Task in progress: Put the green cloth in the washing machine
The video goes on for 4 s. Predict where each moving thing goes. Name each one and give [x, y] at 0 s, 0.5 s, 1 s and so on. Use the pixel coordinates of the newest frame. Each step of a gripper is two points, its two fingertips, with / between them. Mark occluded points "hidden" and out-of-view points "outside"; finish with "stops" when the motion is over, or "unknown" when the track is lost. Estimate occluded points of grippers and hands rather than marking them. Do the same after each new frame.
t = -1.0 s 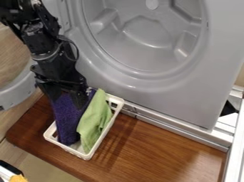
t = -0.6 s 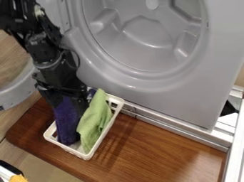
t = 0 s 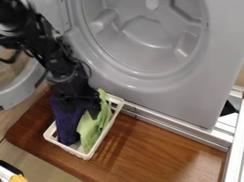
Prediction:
green cloth: [95, 120] [94, 121] [93, 123] [89, 115] [96, 90] [117, 66] [137, 53] [139, 56] [135, 62]
black robot gripper: [69, 113]/[95, 119] [81, 119]/[103, 125] [85, 121]/[94, 124] [81, 113]/[85, 115] [86, 88]/[90, 91] [107, 64]/[111, 66] [128, 49]/[132, 51] [128, 52]/[137, 54] [121, 58]/[141, 59]

